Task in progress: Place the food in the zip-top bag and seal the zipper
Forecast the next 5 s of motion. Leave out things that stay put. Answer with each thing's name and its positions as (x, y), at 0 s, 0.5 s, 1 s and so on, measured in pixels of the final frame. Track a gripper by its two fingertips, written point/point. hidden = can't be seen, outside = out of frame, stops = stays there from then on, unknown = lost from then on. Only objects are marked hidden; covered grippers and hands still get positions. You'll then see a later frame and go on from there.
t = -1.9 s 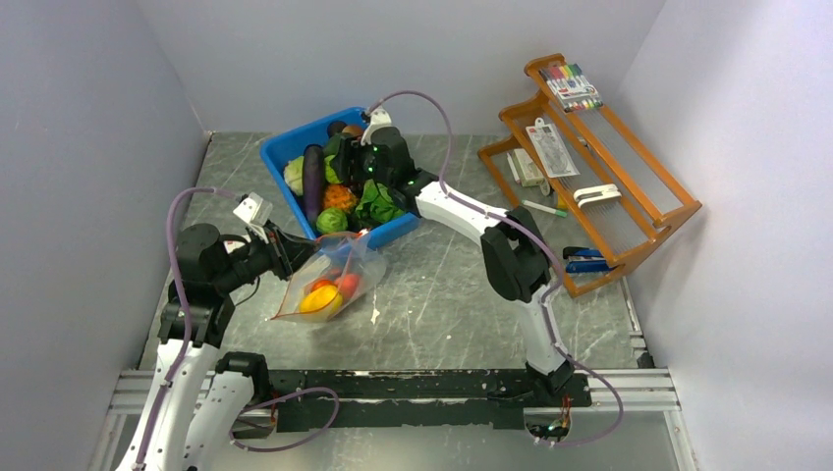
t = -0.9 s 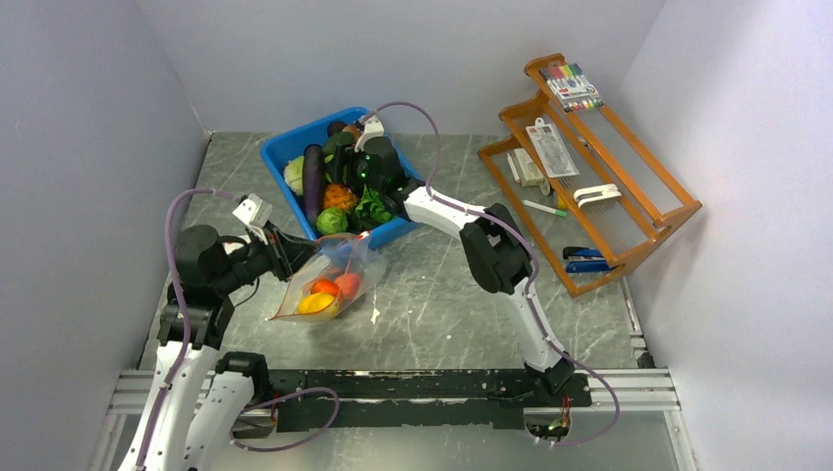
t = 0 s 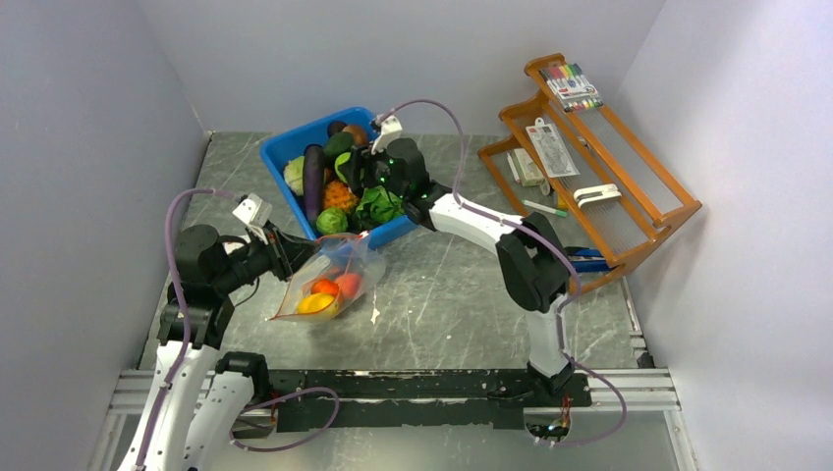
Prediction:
clear zip-top bag: (332, 278) (332, 278) (332, 278) (332, 278) (332, 278) (332, 278) (332, 279) (332, 278) (331, 276) (339, 274) (353, 272)
bumpy green fruit: (349, 165) (362, 170) (351, 203) (334, 240) (329, 260) (326, 270) (334, 279) (361, 270) (368, 267) (377, 264) (391, 263)
yellow fruit: (318, 306) (318, 306) (318, 306) (318, 306) (318, 306) (319, 306) (318, 308) (316, 306) (314, 306) (325, 304) (340, 302)
small orange fruit: (325, 290) (326, 290) (327, 290) (327, 290) (327, 291) (327, 293) (326, 291) (327, 288) (327, 288) (337, 286) (352, 286)
pink-red peach: (348, 285) (348, 285) (348, 285) (348, 285) (348, 287) (347, 289) (347, 290) (349, 285) (348, 284) (358, 281) (373, 280)
robot's left gripper: (317, 242)/(319, 244) (317, 242)/(319, 243) (317, 242)/(319, 243) (317, 241)/(318, 242) (317, 241)/(318, 242) (316, 241)/(318, 242) (316, 241)/(318, 242) (317, 241)/(319, 242) (318, 240)/(319, 241) (318, 240)/(320, 241) (333, 231)/(334, 231)
robot's right gripper: (341, 166)/(361, 160) (358, 169)/(376, 154) (354, 210)/(364, 186) (331, 259)/(332, 228) (331, 276)/(327, 246) (329, 287)/(323, 258) (326, 281)/(325, 243) (332, 249)/(344, 228) (353, 232)/(366, 234) (350, 254)/(353, 256) (382, 245)/(382, 245)

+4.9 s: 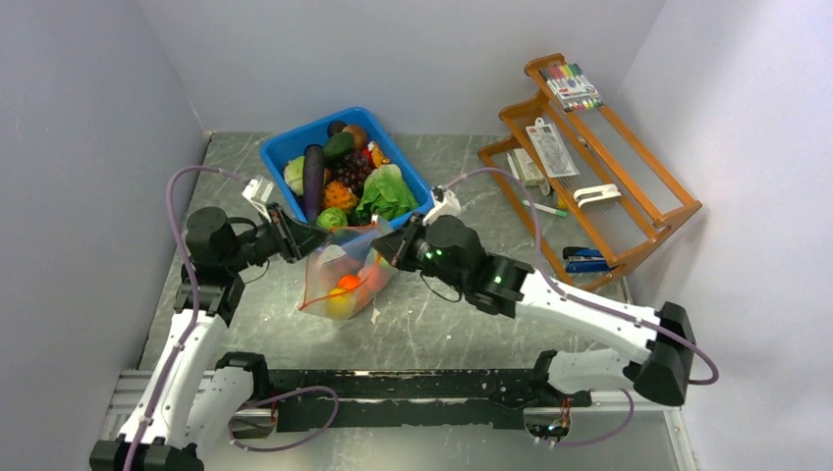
clear zip-top bag: (349, 272) (379, 274) (388, 272) stops
bumpy green fruit: (387, 261) (413, 272) (425, 269) (431, 268) stops
purple eggplant: (312, 182) (312, 182) (312, 182) (312, 182) (312, 182) (311, 182) (313, 185) (315, 187) (314, 182) (318, 180) (337, 197)
yellow fruit: (338, 302) (353, 303) (366, 301) (371, 299) stops
small orange fruit: (349, 285) (367, 288) (380, 284) (385, 284) stops
pink-red peach: (370, 278) (389, 286) (402, 284) (409, 284) stops
robot's left gripper: (330, 232)/(331, 233) (344, 225)/(350, 230) (291, 167)/(322, 168) (295, 145)/(323, 144) (300, 148)/(326, 148) (310, 149)/(320, 149) (303, 147)/(323, 147) (313, 158)/(323, 158) (308, 145)/(319, 145) (309, 145)/(319, 146) (325, 157)/(331, 164)
robot's right gripper: (374, 242)/(375, 242) (409, 248)/(410, 248) (417, 249)/(417, 249) (420, 247)/(421, 247) (423, 247)/(424, 247) stops

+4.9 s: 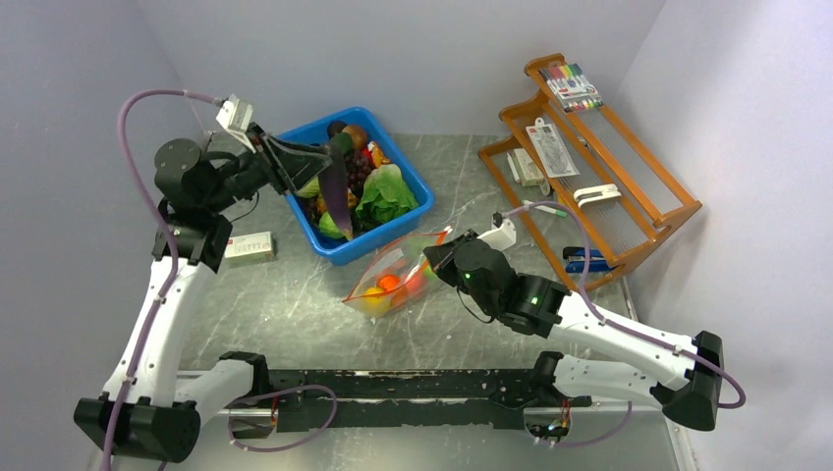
purple eggplant: (335, 193) (354, 225) (365, 237) (372, 245) (380, 255) (385, 260) (393, 269) (405, 282) (407, 282) stops
robot's left gripper: (323, 153)/(330, 158) (344, 190)/(345, 201) (361, 206)/(360, 218) (369, 209)/(369, 221) (385, 232)/(385, 244) (392, 240)/(393, 251) (391, 238)/(394, 252) (383, 221)/(391, 245) (343, 178)/(369, 195) (306, 159)/(337, 162) (292, 156)/(328, 158)

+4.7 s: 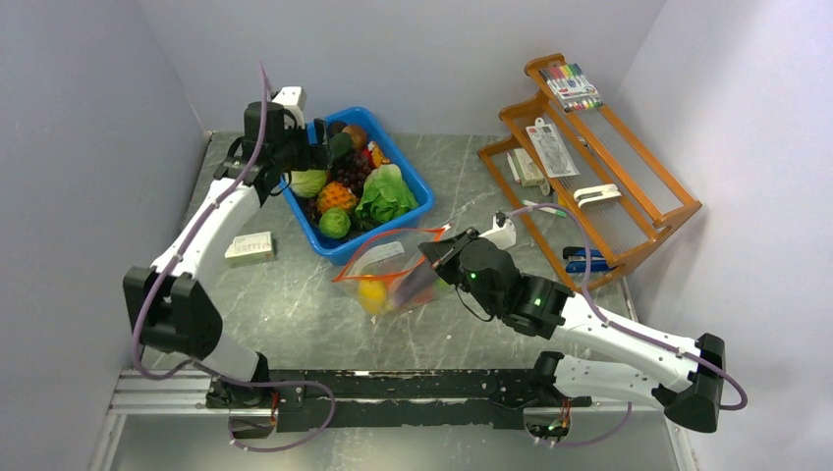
pale green cabbage: (306, 177) (306, 177) (306, 177) (307, 178) (307, 177) (306, 171) (316, 175) (335, 198) (353, 223) (366, 241) (372, 247)
robot's left gripper: (297, 152)/(333, 154) (287, 162)/(324, 163) (290, 168)/(325, 169) (289, 173)/(325, 175) (296, 173)/(319, 175) (297, 164)/(319, 166) (300, 162)/(322, 165) (322, 189)/(339, 196) (343, 213)/(349, 223) (361, 235)/(363, 244) (364, 238)/(368, 246)

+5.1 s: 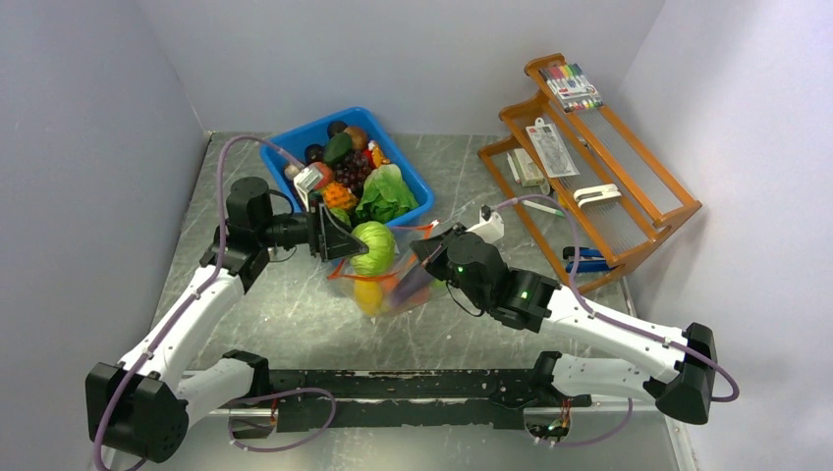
bumpy green fruit: (440, 276) (441, 278) (441, 280) (441, 278) (443, 278) (448, 279) (454, 282) stops
pale green cabbage: (372, 247) (373, 247) (373, 247) (375, 268) (387, 267) (392, 267) (398, 267) stops
robot's left gripper: (363, 239)/(368, 248) (367, 242)/(373, 253) (363, 236)/(375, 252) (360, 229)/(373, 250) (351, 215)/(370, 233) (320, 181)/(346, 186) (315, 188)/(340, 190) (318, 213)/(345, 217) (321, 218)/(348, 224) (325, 220)/(344, 224) (322, 206)/(339, 210)

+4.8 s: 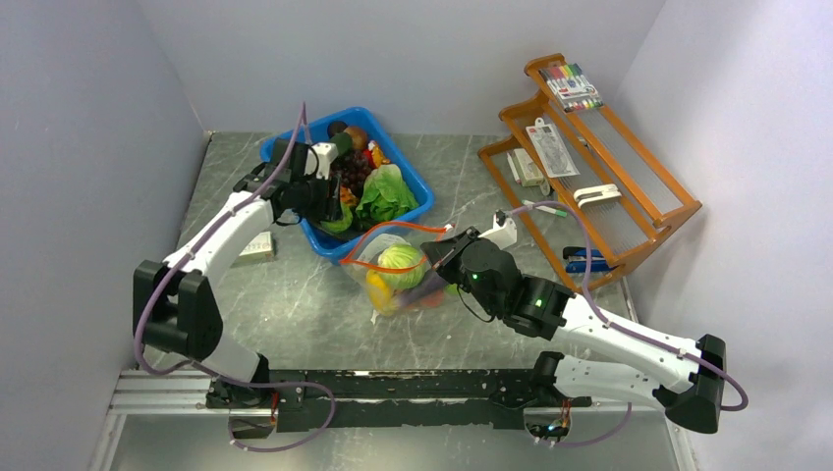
clear zip-top bag: (397, 269) (397, 269) (397, 269) (397, 269) (397, 269) (398, 270) (397, 271) (401, 272) (408, 277) (412, 282) (403, 282)
bumpy green fruit: (456, 282) (456, 282) (456, 282) (456, 282) (456, 282) (457, 283) (457, 284) (459, 290) (462, 302) (461, 311) (449, 311)
purple eggplant: (422, 286) (422, 286) (422, 286) (422, 286) (422, 286) (423, 288) (423, 290) (424, 293) (426, 298) (424, 302) (414, 301)
bumpy green fruit: (336, 217) (340, 205) (356, 206) (372, 219) (389, 234) (399, 237) (398, 242) (399, 245) (404, 246) (403, 249) (387, 251)
pink-red peach: (431, 295) (431, 295) (431, 295) (431, 295) (431, 295) (432, 295) (431, 296) (433, 301) (435, 311) (436, 320) (424, 320)
robot's left gripper: (323, 213)/(341, 216) (323, 198)/(339, 202) (340, 194)/(352, 201) (359, 215)/(366, 222) (378, 229)/(384, 236) (388, 232)/(396, 239) (384, 237)/(394, 244) (385, 238)/(395, 246) (396, 242)/(406, 249) (388, 244)/(398, 251) (376, 254)/(394, 264)
robot's right gripper: (424, 244)/(425, 245) (424, 244)/(425, 245) (423, 244)/(424, 245) (421, 244)/(422, 245) (420, 244)/(421, 244) (421, 244)/(422, 244) (421, 245)/(421, 245) (413, 244)/(413, 244) (411, 245)/(412, 245) (401, 242)/(402, 242) (387, 253)/(388, 253)

